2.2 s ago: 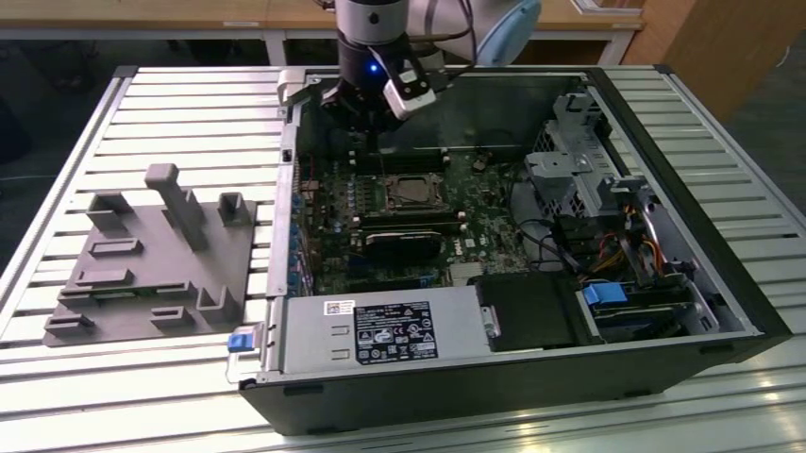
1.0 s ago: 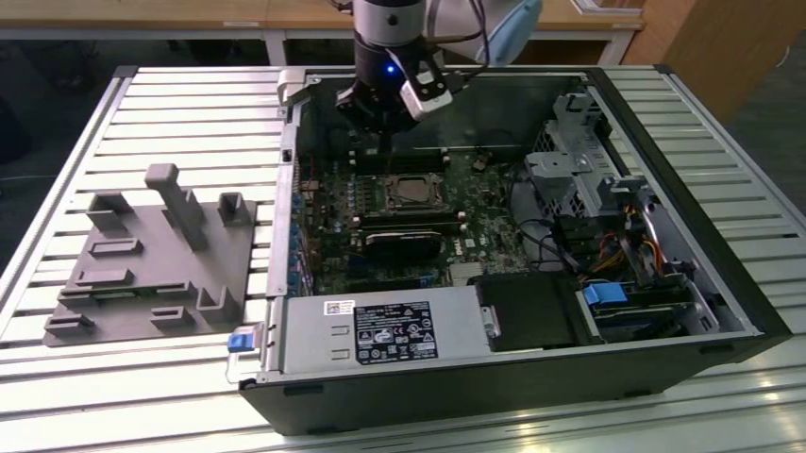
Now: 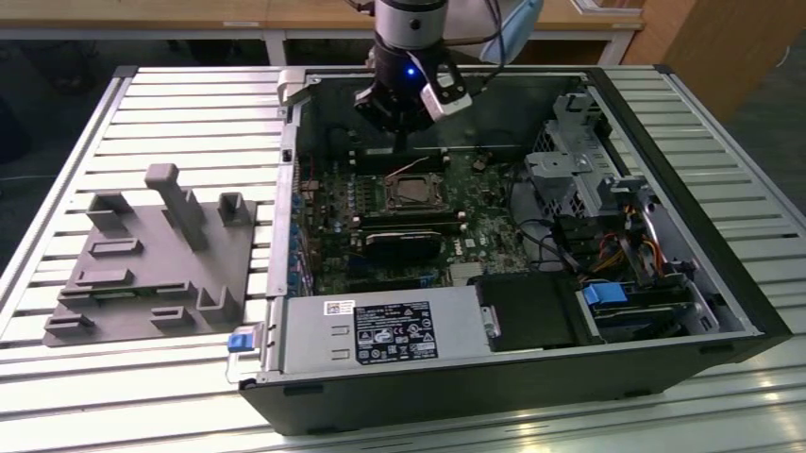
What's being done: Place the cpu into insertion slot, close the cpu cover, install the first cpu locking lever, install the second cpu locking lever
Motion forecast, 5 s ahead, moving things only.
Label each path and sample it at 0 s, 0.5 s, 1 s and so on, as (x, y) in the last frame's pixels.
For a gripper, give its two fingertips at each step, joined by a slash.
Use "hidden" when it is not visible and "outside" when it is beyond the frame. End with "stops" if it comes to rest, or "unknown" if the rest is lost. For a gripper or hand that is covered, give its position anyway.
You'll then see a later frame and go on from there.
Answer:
gripper: (400, 157)/(399, 157) (402, 159)/(401, 159) (406, 162)/(405, 162) (409, 165)/(408, 165) (411, 167)/(410, 167) (412, 168)/(411, 168) (413, 167)/(412, 167) (416, 168)/(414, 168) (418, 169)/(417, 170) stops

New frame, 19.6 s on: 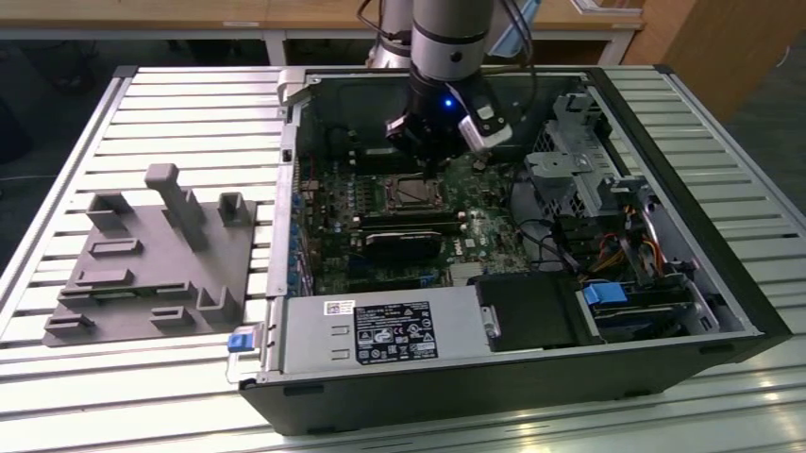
gripper: (429, 184)/(428, 184) (429, 181)/(428, 181) (430, 187)/(429, 188) (431, 192)/(430, 192) (432, 194)/(430, 194) stops

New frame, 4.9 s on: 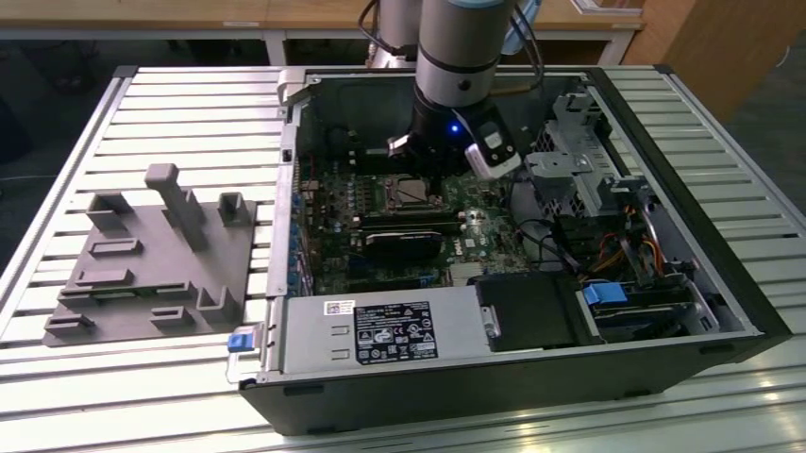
gripper: (433, 199)/(431, 200) (433, 201)/(432, 201) (433, 202)/(432, 202) (432, 203)/(431, 203) (430, 203)/(428, 203) (428, 204)/(427, 204) (427, 204)/(426, 204) (423, 205)/(422, 205) (414, 206)/(413, 207) stops

